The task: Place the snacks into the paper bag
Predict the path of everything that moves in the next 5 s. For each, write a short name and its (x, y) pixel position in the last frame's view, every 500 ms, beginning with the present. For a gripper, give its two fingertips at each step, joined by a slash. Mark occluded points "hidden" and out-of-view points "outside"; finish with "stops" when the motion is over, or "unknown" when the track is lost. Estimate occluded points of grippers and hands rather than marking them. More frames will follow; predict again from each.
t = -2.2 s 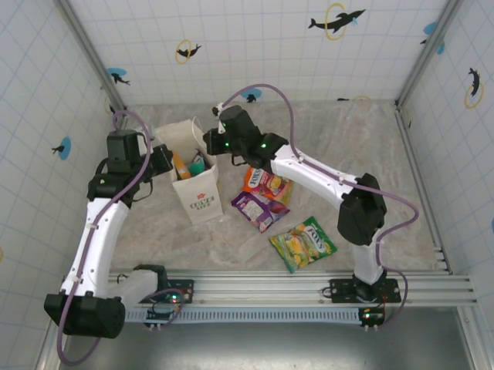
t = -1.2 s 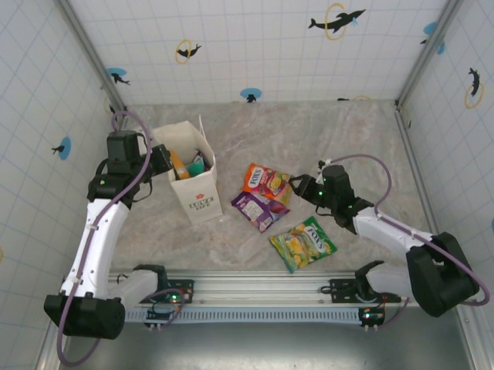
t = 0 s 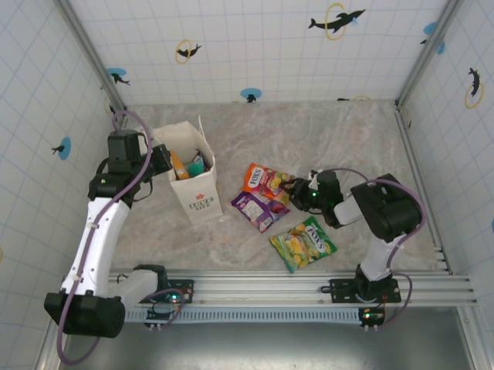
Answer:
orange Fox's candy packet: (268, 184) (269, 168) (270, 151) (247, 125) (203, 118) (177, 136) (177, 137) (186, 126) (191, 146) (196, 167) (196, 167)
robot's left gripper: (169, 153)/(169, 153) (169, 153)/(169, 153) (166, 153)/(168, 152) (161, 153)/(166, 151) (152, 152)/(157, 150) (144, 148)/(149, 146) (146, 147)/(146, 147) (147, 146)/(147, 146) (147, 146)/(147, 146) (147, 147)/(150, 146) (151, 154)/(153, 153)
robot's right gripper: (280, 184)/(285, 193) (279, 183)/(280, 185) (282, 162)/(284, 164) (259, 129)/(262, 129) (215, 124)/(218, 122) (192, 143)/(195, 140) (194, 134)/(198, 130) (193, 121)/(196, 119) (185, 122)/(199, 114) (231, 133)/(245, 128) (284, 188)/(297, 190)

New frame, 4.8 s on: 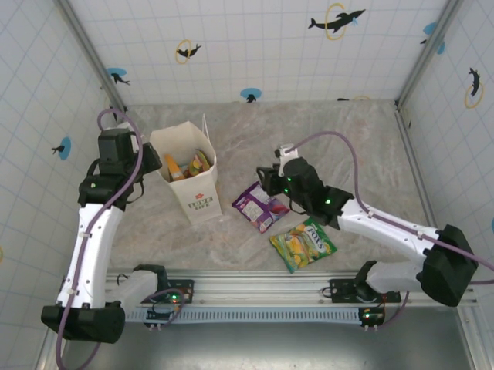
purple candy packet: (260, 207) (260, 207) (260, 207) (259, 207) (256, 206) (258, 203) (266, 189) (274, 169) (253, 141) (219, 112) (185, 107)
robot's right gripper: (258, 169)/(273, 166) (289, 208)/(300, 216) (281, 207)/(290, 217) (278, 203)/(285, 212) (278, 203)/(281, 207) (281, 197)/(281, 197) (281, 176)/(281, 176) (277, 161)/(277, 161) (261, 134)/(261, 134) (217, 97)/(217, 97) (175, 86)/(175, 86)

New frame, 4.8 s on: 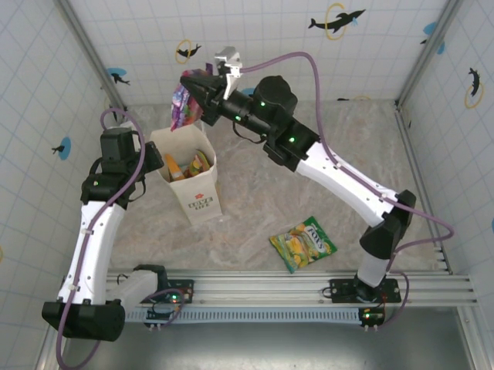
purple candy packet: (190, 99) (177, 120) (176, 151) (176, 168) stops
green Fox's candy packet: (303, 244) (303, 244) (303, 244) (303, 244) (303, 244) (303, 244) (303, 244) (297, 243) (289, 241) stops
robot's right gripper: (184, 79)/(185, 79) (169, 102)/(170, 102) (165, 109)/(175, 101) (178, 118)/(189, 111) (223, 136)/(235, 130) (295, 188)/(309, 192) (318, 230)/(332, 240) (316, 242)/(329, 252) (301, 216)/(314, 224) (299, 231)/(316, 237) (293, 247)/(310, 253)

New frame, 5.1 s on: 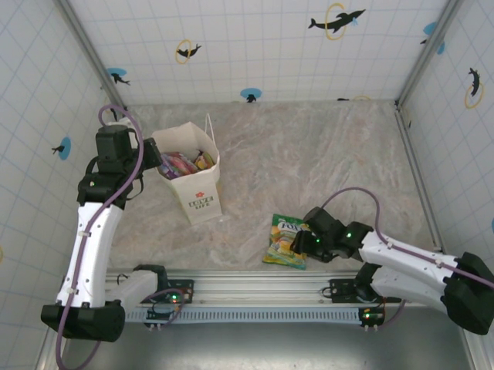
green Fox's candy packet: (289, 241) (288, 241) (284, 240) (287, 235) (290, 224) (283, 191) (245, 126) (192, 113) (177, 134) (184, 154) (188, 162)
robot's right gripper: (291, 248)/(308, 253) (290, 248)/(305, 253) (292, 247)/(299, 251) (296, 244)/(298, 244) (298, 239)/(300, 239) (291, 205)/(293, 205) (258, 138)/(260, 138) (202, 124)/(204, 122) (188, 137)/(191, 136) (187, 136)/(200, 128) (226, 117)/(239, 115)

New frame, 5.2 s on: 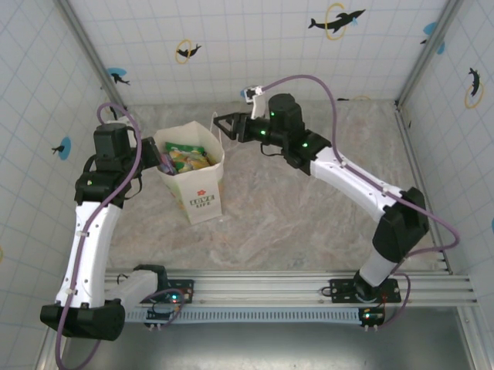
white paper bag: (193, 170) (193, 169) (205, 166) (243, 161) (247, 172) stops
orange Fox's candy packet: (205, 166) (206, 165) (221, 162) (265, 159) (271, 171) stops
purple candy packet: (174, 166) (174, 165) (183, 158) (222, 151) (229, 157) stops
green Fox's candy packet: (188, 162) (189, 161) (203, 156) (247, 152) (254, 161) stops
robot's left gripper: (152, 145)/(152, 145) (153, 142)/(153, 142) (167, 130)/(167, 130) (212, 129)/(212, 129) (216, 128)/(219, 129) (206, 127)/(219, 127) (187, 131)/(215, 132) (160, 147)/(190, 144) (141, 171)/(171, 163) (137, 203)/(163, 194) (136, 196)/(162, 187)
robot's right gripper: (216, 120)/(227, 119) (200, 119)/(204, 119) (221, 112)/(222, 112) (275, 108)/(275, 108) (291, 125)/(297, 126) (290, 126)/(301, 128) (293, 130)/(306, 131) (315, 139)/(335, 139) (339, 172)/(362, 181) (346, 195)/(372, 204) (346, 188)/(373, 194)

